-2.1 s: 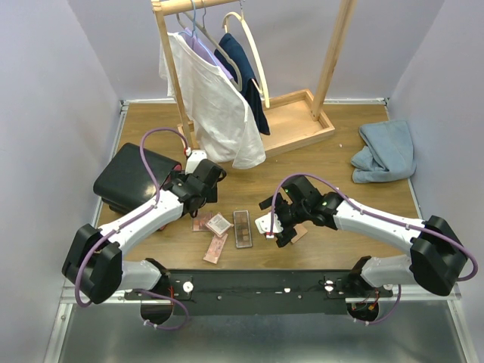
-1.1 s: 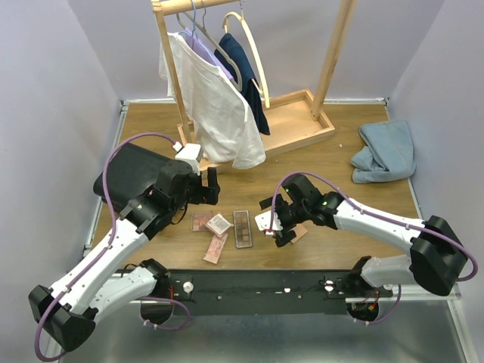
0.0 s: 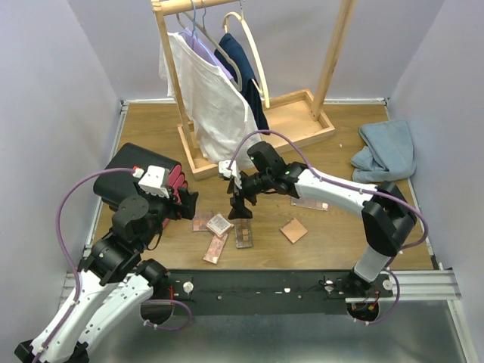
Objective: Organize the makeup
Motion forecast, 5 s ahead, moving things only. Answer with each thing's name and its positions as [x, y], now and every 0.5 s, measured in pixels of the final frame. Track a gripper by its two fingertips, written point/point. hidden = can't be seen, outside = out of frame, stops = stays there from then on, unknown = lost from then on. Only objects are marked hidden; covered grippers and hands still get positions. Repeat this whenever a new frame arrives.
pink organizer drawer: [162, 200] [162, 200] [162, 200] [162, 200] [162, 200] [162, 200] [167, 203] [175, 206] [183, 208] stops
white T-shirt: [214, 104] [214, 104] [214, 104] [215, 102] [216, 103] [215, 103] [215, 103] [216, 103] [216, 102] [222, 104] [233, 106]
robot's left gripper: [170, 185]/[197, 191] [164, 185]/[192, 190] [158, 185]/[186, 189] [157, 184]/[185, 188] [157, 184]/[185, 188] [158, 184]/[185, 188] [158, 184]/[186, 188] [159, 184]/[187, 188] [163, 184]/[190, 190] [181, 190]/[206, 195] [206, 211]/[227, 215]
robot's right gripper: [228, 218]/[227, 195] [206, 215]/[213, 193] [185, 213]/[198, 200] [178, 216]/[186, 212] [174, 213]/[182, 213] [174, 208]/[182, 209] [175, 209]/[179, 210] [199, 211]/[203, 212] [204, 207]/[214, 207] [226, 218]/[230, 203] [277, 238]/[273, 214]

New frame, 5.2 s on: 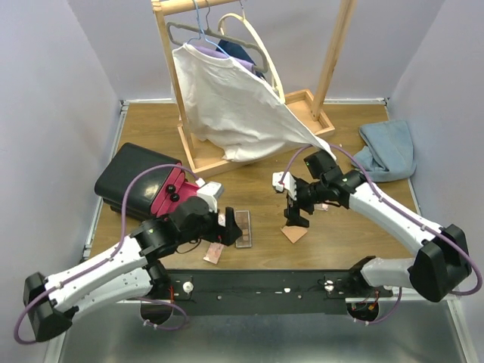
white T-shirt: [237, 107] [227, 106] [219, 104] stops
robot's left gripper: [220, 225]/[241, 231] [221, 230]/[245, 236] [213, 225]/[238, 228] [210, 227]/[234, 219] [206, 230]/[229, 219] [207, 229]/[228, 220] [209, 227]/[229, 219] [210, 227]/[230, 219] [210, 226]/[232, 217] [213, 224]/[230, 217] [209, 220]/[227, 217]
robot's right gripper: [286, 224]/[286, 199] [289, 228]/[288, 204] [293, 238]/[290, 216] [292, 236]/[289, 214] stops

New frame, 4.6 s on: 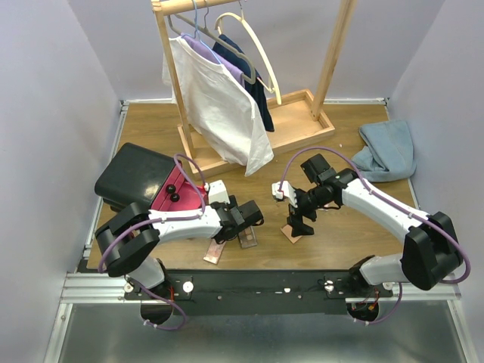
robot's left gripper: [213, 224]/[231, 217] [209, 219]/[227, 216] [197, 205]/[216, 203] [183, 197]/[202, 198] [182, 195]/[205, 199] [183, 192]/[205, 195] [198, 200]/[221, 202] [214, 213]/[236, 218] [215, 214]/[237, 223] [213, 207]/[234, 217] [217, 211]/[234, 220]

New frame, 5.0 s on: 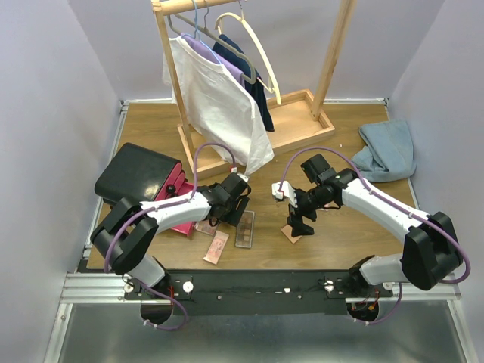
robot's left gripper: [217, 211]/[234, 220] [218, 202]/[237, 209] [195, 191]/[216, 195] [183, 195]/[204, 197] [182, 199]/[202, 201] [181, 200]/[204, 201] [187, 195]/[212, 196] [201, 201]/[224, 204] [200, 197]/[222, 202] [199, 197]/[222, 202] [203, 198]/[225, 204]
robot's right gripper: [291, 235]/[289, 212] [291, 235]/[289, 212] [291, 235]/[289, 212] [291, 235]/[289, 212] [291, 235]/[289, 212] [291, 235]/[289, 212] [291, 232]/[290, 209] [304, 205]/[314, 184] [312, 211]/[317, 190] [312, 212]/[314, 198] [312, 207]/[314, 196]

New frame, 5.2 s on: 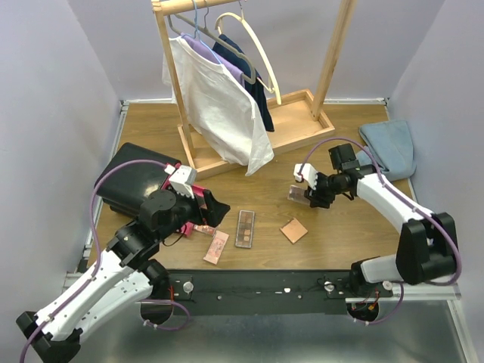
long clear pink palette: [306, 197] [289, 212] [274, 225] [272, 226] [267, 221] [237, 212] [200, 204] [185, 204] [184, 207] [187, 206] [189, 205]
robot's left gripper: [208, 199]/[229, 206] [232, 215]/[250, 223] [250, 224]/[264, 224] [264, 226]/[272, 225] [266, 221]/[268, 220] [232, 214]/[234, 214] [197, 205]/[200, 205] [180, 206]/[182, 205] [182, 210]/[183, 209] [179, 212]/[182, 207] [174, 216]/[187, 197]
robot's right gripper: [310, 204]/[312, 192] [287, 225]/[284, 212] [284, 232]/[281, 219] [283, 231]/[280, 218] [282, 232]/[278, 208] [287, 215]/[291, 189] stops

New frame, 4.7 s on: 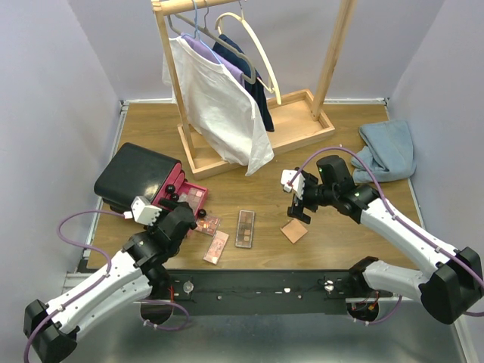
pink organizer drawer: [185, 209] [185, 209] [185, 209] [185, 209] [190, 210] [195, 211] stops
small square rose palette: [207, 224] [207, 224] [207, 224] [208, 224] [213, 225] [218, 226] stops
robot's left gripper: [176, 217]/[185, 202] [174, 214]/[191, 197] [191, 209]/[213, 206] [195, 207]/[210, 207] [206, 207]/[210, 207] [216, 205]/[223, 206] [206, 194]/[229, 196] [202, 204]/[224, 207] [204, 204]/[224, 207] [208, 207]/[229, 210] [218, 209]/[236, 215]
robot's right gripper: [288, 214]/[292, 188] [288, 214]/[293, 188] [288, 214]/[293, 188] [288, 214]/[293, 188] [288, 214]/[293, 188] [288, 215]/[291, 189] [289, 236]/[286, 212] [298, 249]/[290, 225] [297, 245]/[287, 222] [291, 238]/[285, 218] [291, 235]/[289, 211]

